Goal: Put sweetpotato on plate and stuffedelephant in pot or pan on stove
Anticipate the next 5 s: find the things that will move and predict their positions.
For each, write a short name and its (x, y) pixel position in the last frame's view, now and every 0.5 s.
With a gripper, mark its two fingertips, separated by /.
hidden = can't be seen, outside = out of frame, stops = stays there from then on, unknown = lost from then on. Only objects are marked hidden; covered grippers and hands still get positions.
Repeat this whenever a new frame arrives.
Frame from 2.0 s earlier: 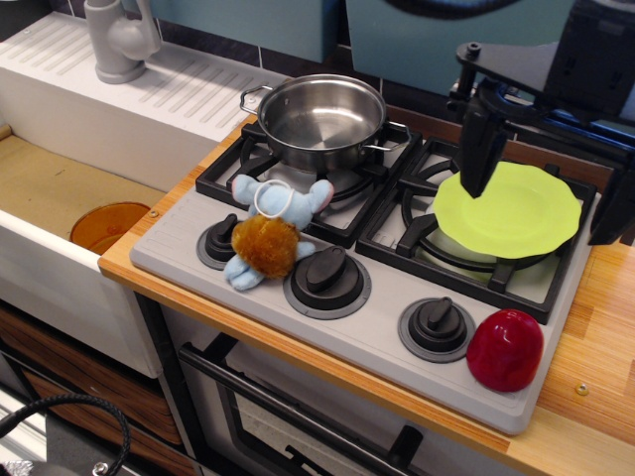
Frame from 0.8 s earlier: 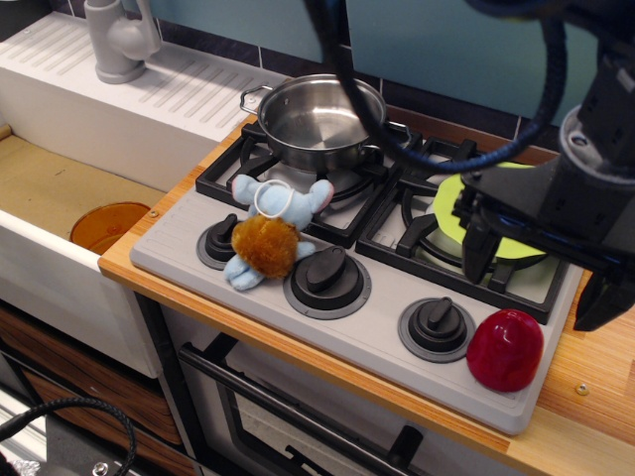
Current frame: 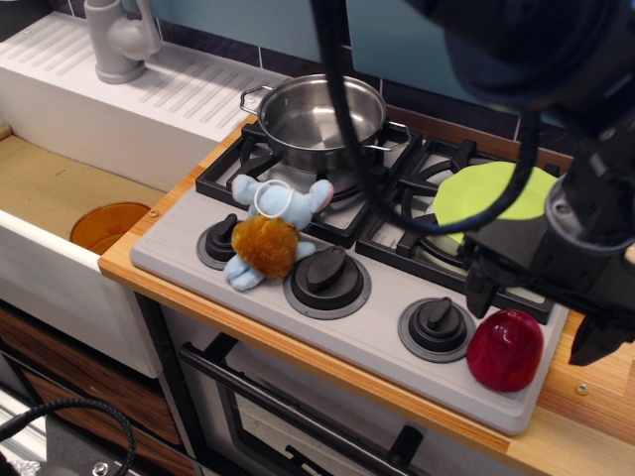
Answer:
red toy sweet potato: (505, 350) (502, 349) (499, 349) (499, 345) (520, 262) (541, 180) (545, 172) (546, 187) (541, 201) (539, 206) (539, 206)
black robot gripper: (476, 315)/(577, 363) (453, 334)/(549, 374) (454, 346)/(538, 382) (453, 342)/(538, 378) (471, 258)/(563, 297) (495, 178)/(582, 215) (503, 174)/(578, 202) (506, 188)/(578, 217) (519, 185)/(604, 223) (539, 168)/(633, 213) (537, 153)/(633, 199)

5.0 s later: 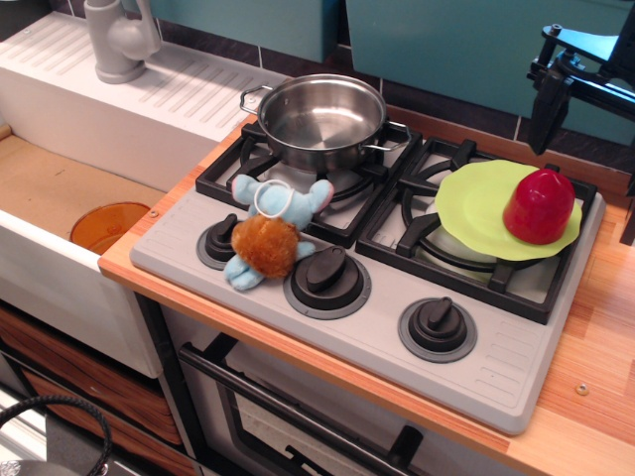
blue and brown stuffed elephant: (273, 230) (273, 230) (273, 230) (273, 230) (271, 231) (263, 234) (253, 238) (259, 200) (313, 107) hidden (330, 12)
black robot gripper: (537, 153)/(633, 199) (490, 137)/(583, 185) (367, 116)/(453, 165) (286, 133)/(368, 177) (248, 169)/(325, 204) (241, 193)/(307, 225) (241, 216)/(293, 248) (248, 176)/(299, 209) (307, 79)/(359, 116) outside (322, 0)/(372, 21)

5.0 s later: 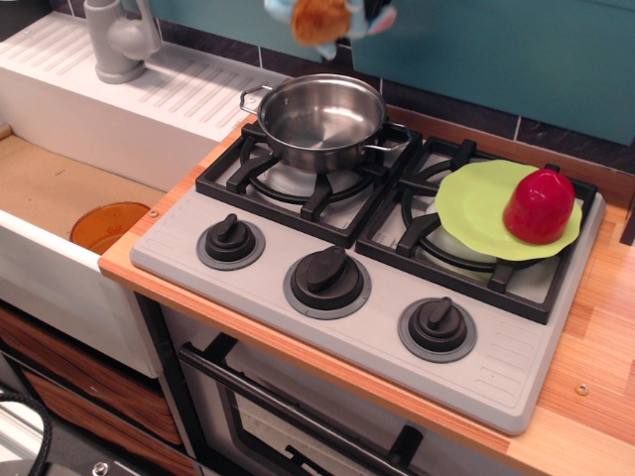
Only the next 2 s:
blue and brown stuffed elephant: (330, 12) (328, 55) (325, 99) (324, 116) (324, 116)
black robot gripper: (322, 0)/(372, 21) (327, 17)/(387, 41) (332, 34)/(403, 61) (364, 27)/(448, 63) (385, 29)/(480, 69)

